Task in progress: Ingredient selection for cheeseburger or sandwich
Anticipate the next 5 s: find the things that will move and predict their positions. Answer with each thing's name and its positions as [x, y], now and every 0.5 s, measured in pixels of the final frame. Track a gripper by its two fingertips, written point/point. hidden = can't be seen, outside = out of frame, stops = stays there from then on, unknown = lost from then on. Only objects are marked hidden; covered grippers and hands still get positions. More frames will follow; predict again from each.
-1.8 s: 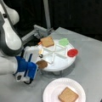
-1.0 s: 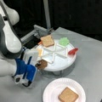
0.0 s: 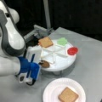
brown burger patty: [44, 64] [44, 64] [43, 67] [42, 71] [49, 75] [55, 81] [58, 88] [61, 95] [65, 97] [69, 99] [70, 100]
gripper: [43, 64]/[43, 63] [43, 64]/[43, 64] [41, 67]/[42, 66] [39, 71]/[39, 70] [45, 74]/[45, 73] [55, 83]/[55, 82] [56, 93]/[56, 92] [58, 94]/[58, 93] [62, 94]/[62, 93] [65, 99]/[65, 98] [66, 100]/[66, 99]

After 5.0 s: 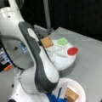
brown burger patty: [70, 100] [70, 100] [70, 100] [70, 99] [70, 99] [70, 99] [71, 96] [70, 95] stops
gripper: [66, 100]/[66, 99] [67, 99]/[67, 98] [67, 98]/[67, 98] [66, 98]/[66, 98] [66, 98]/[66, 97] [66, 97]/[66, 97] [66, 98]/[67, 93] outside/[68, 89] outside/[68, 88] [61, 94]/[66, 77] [61, 74]/[69, 60]

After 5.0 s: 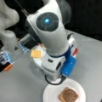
gripper: [61, 74]/[69, 60] [59, 60]/[66, 49] [57, 55]/[64, 45] [57, 53]/[64, 44] [53, 48]/[60, 40] [49, 51]/[56, 44] [50, 54]/[57, 47] [52, 56]/[59, 48] [53, 56]/[60, 49] [53, 57]/[59, 49] [53, 58]/[58, 49]

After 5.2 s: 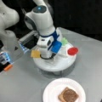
yellow cheese slice: [36, 54] [36, 55] [36, 56] [36, 57] [37, 58] [38, 60] [40, 62] [42, 64] [42, 64] [43, 64] [44, 65]
bread slice: hidden [44, 43] [43, 44] [42, 44] [41, 45] [39, 46] [37, 49] [36, 51] [36, 51] [36, 52] [36, 53]
green lettuce leaf: [62, 42] [61, 41] [60, 41] [59, 41] [58, 41] [56, 40] [49, 42] [48, 42] [47, 42] [47, 42] [46, 43]
red tomato slice: [73, 51] [73, 50] [72, 49] [72, 49] [71, 48] [70, 46] [67, 44] [65, 42] [64, 42] [64, 42] hidden
gripper: [53, 58]/[59, 49] [53, 58]/[58, 49] [55, 57]/[57, 49] [56, 58]/[55, 50] [56, 57]/[55, 49] [58, 57]/[54, 50] [60, 55]/[53, 50] [61, 54]/[52, 50] [61, 54]/[52, 50] [61, 54]/[52, 50] [62, 50]/[54, 44]

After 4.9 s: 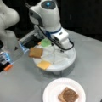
gripper: [62, 51]/[54, 45] [63, 49]/[55, 42] [56, 45]/[54, 36] [50, 47]/[55, 39] [43, 56]/[50, 47] [33, 61]/[44, 50] [31, 67]/[42, 55] [34, 71]/[42, 58] [35, 73]/[41, 60] [36, 74]/[41, 61] [37, 73]/[42, 61]

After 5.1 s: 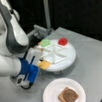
yellow cheese slice: [44, 65] [44, 65] [44, 65] [44, 65] [44, 65] [44, 65] [45, 64] [45, 65] [47, 69] [51, 73] [56, 77]
gripper: [37, 73]/[42, 61] [37, 73]/[43, 61] [39, 72]/[44, 60] [39, 71]/[44, 59] [40, 71]/[45, 59] [41, 68]/[44, 62] [43, 65]/[43, 64] [43, 66]/[43, 65] [45, 69]/[45, 68] [50, 72]/[50, 72] [54, 75]/[54, 75]

